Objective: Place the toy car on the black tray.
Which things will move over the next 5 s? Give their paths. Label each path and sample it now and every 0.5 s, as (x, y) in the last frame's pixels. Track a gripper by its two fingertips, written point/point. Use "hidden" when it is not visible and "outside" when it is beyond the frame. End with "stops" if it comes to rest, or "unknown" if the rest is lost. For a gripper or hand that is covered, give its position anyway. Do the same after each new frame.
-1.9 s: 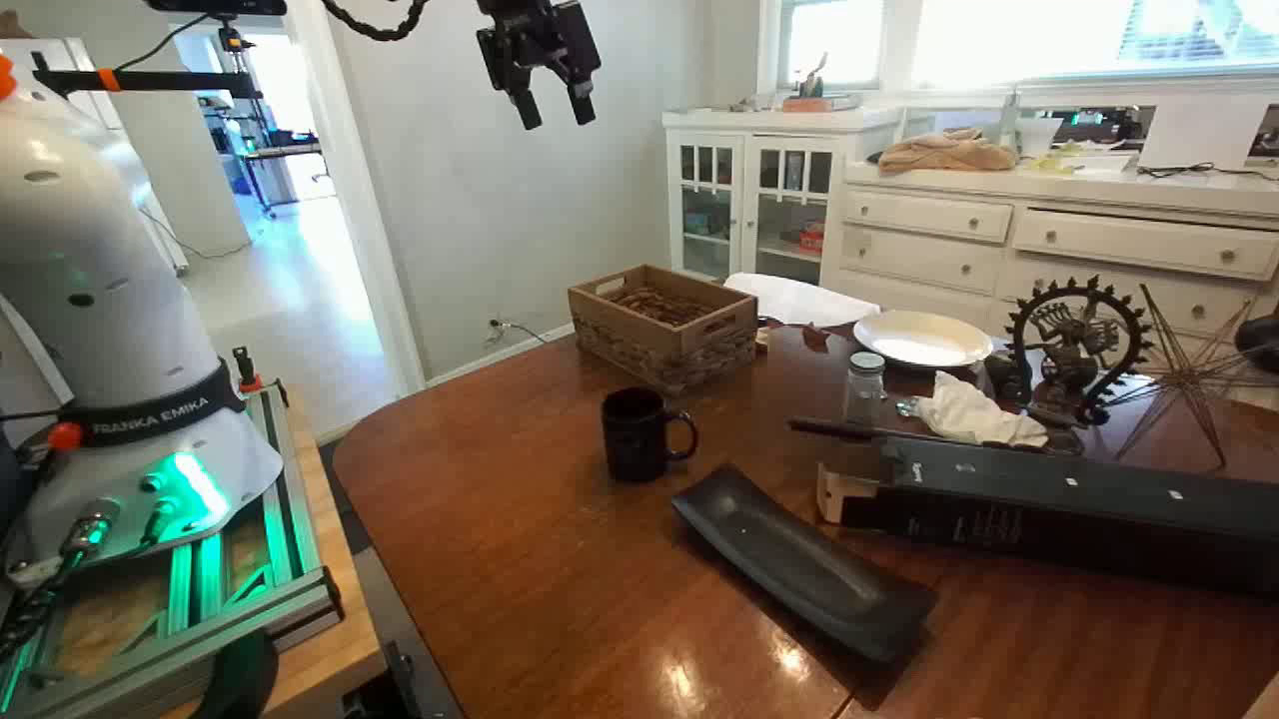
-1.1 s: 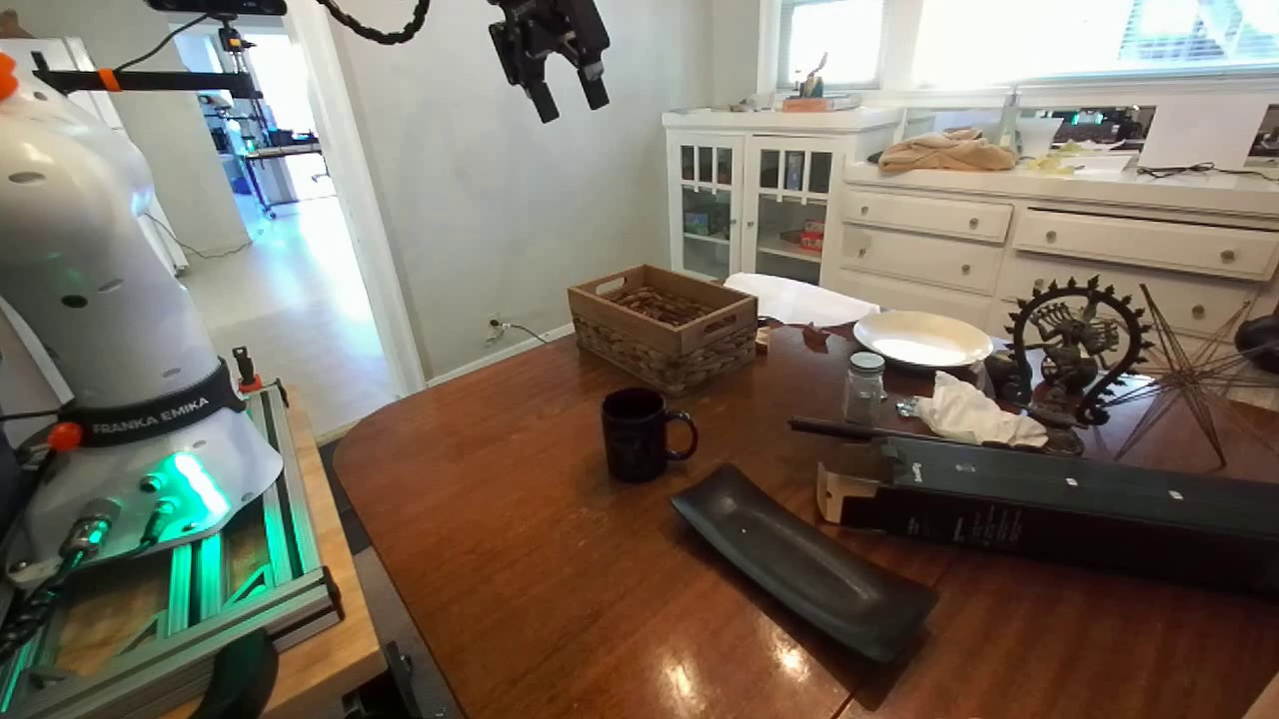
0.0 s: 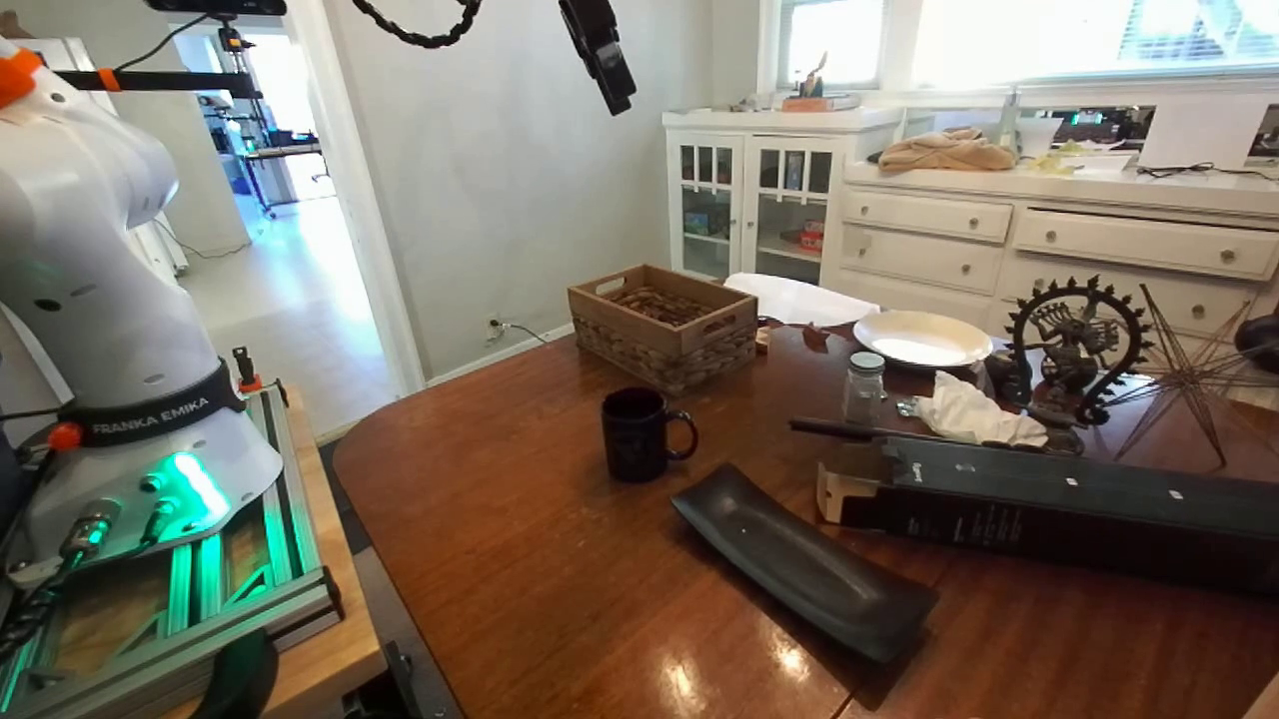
gripper: (628, 95)/(623, 111) (628, 95)/(624, 111) (628, 94)/(624, 111) (628, 94)/(624, 111) (628, 95)/(624, 111) (626, 174)/(646, 172) (603, 265)/(648, 241) (625, 333)/(660, 290) (626, 345)/(662, 300) (615, 444)/(691, 394) (643, 506)/(712, 444)

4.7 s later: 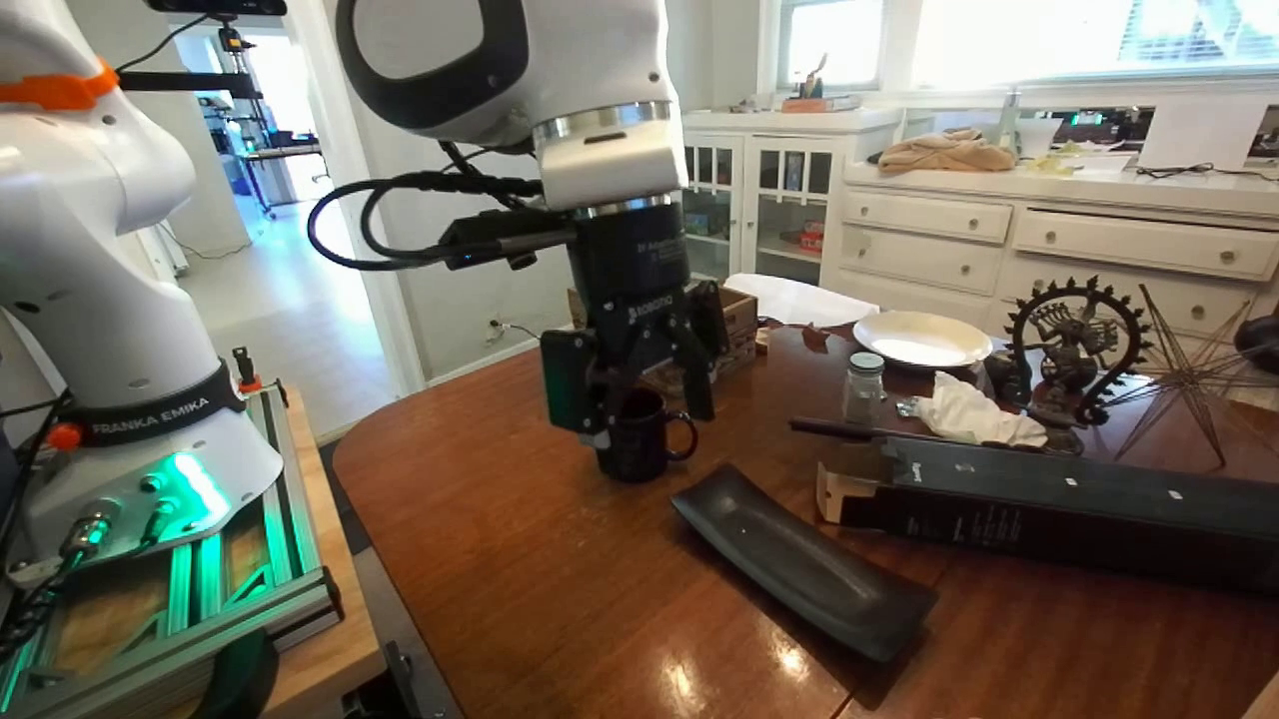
gripper: (620, 474)/(699, 421) (651, 524)/(715, 458) (655, 532)/(720, 466) (677, 560)/(748, 494) (715, 615)/(768, 532) (729, 706)/(780, 600) outside/(777, 646) outside/(811, 682) outside/(833, 691) outside/(840, 705) outside

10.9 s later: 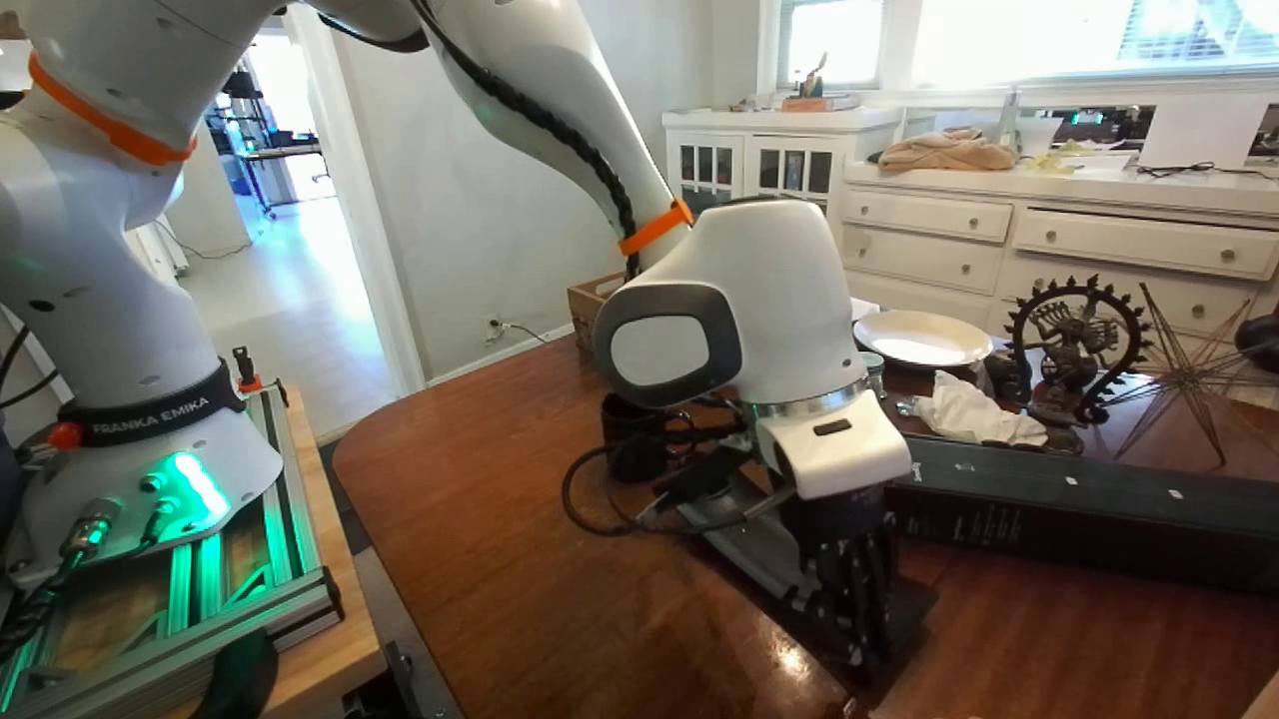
small dark toy car: (873, 673) (876, 640) (879, 606) (889, 605) (899, 612) (891, 621) (884, 617) (873, 605) (868, 600) (863, 595) (857, 590)
gripper: (862, 681)/(876, 658) (872, 615)/(883, 594) (875, 600)/(884, 580) (882, 609)/(888, 588) (901, 622)/(906, 601) (884, 629)/(893, 608) (880, 625)/(891, 605) (873, 610)/(883, 591) (869, 607)/(879, 589) (862, 603)/(872, 585) (855, 598)/(865, 581)

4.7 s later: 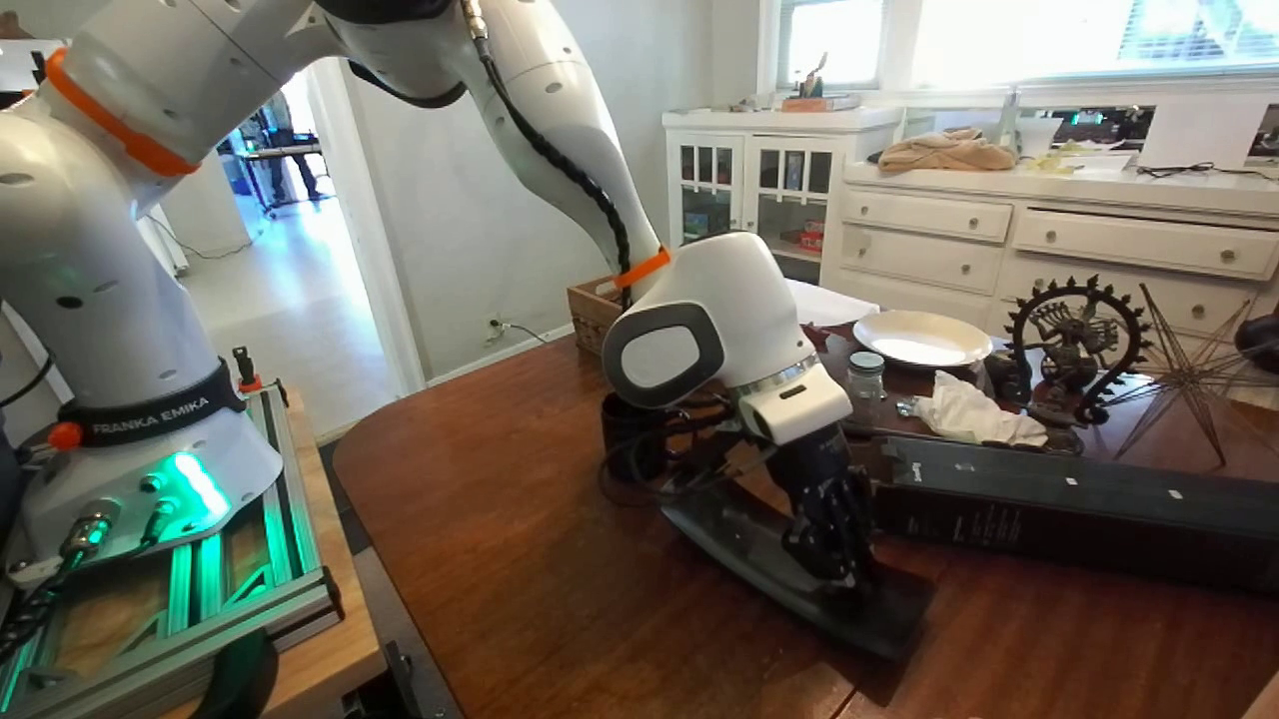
small dark toy car: (861, 593) (855, 589) (845, 583) (835, 581) (825, 579) (820, 578) (814, 576) (808, 577) (814, 583) (880, 606) (873, 603)
gripper: (860, 601)/(869, 583) (853, 597)/(862, 580) (844, 591)/(853, 574) (834, 587)/(844, 571) (823, 583)/(834, 568) (817, 582)/(828, 567) (810, 581)/(822, 567) (805, 580)/(817, 566) (793, 586)/(812, 564) (768, 589)/(814, 546) (768, 577)/(817, 534)

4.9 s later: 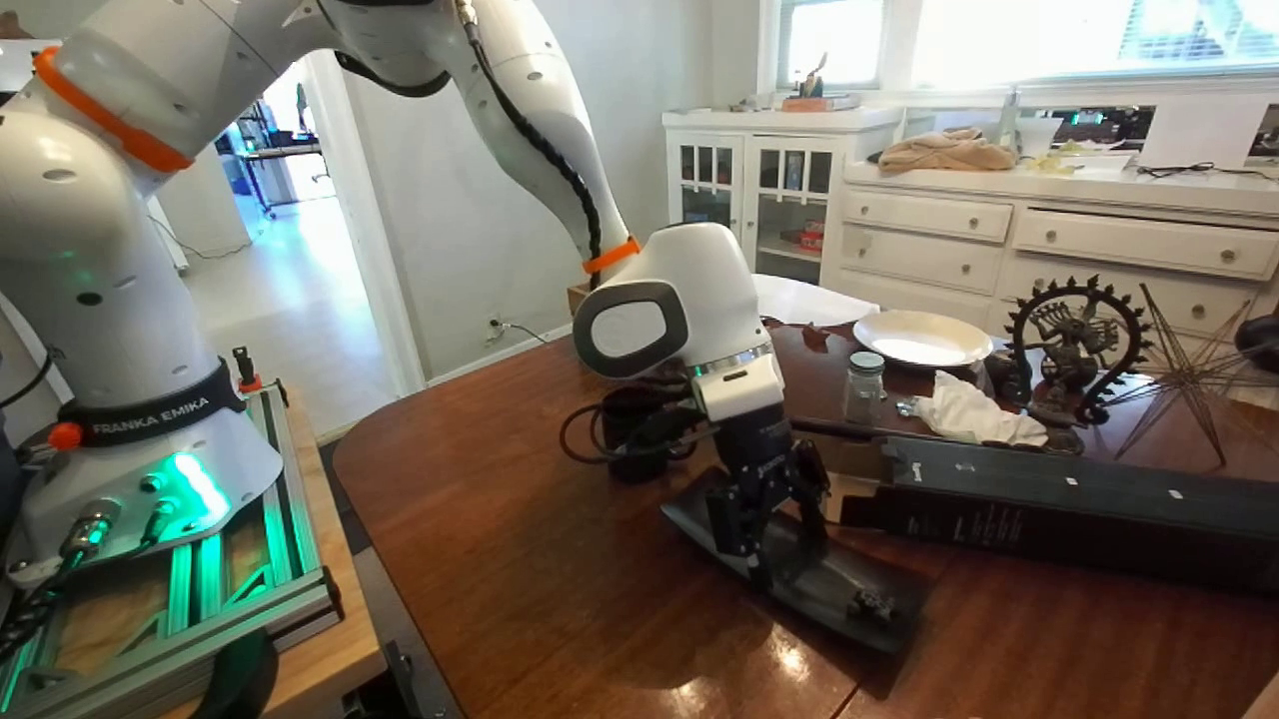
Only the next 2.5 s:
gripper: (765, 582)/(814, 539) (789, 529)/(840, 484) (760, 485)/(809, 442) (732, 456)/(770, 404) (718, 457)/(728, 393) (734, 464)/(710, 399)

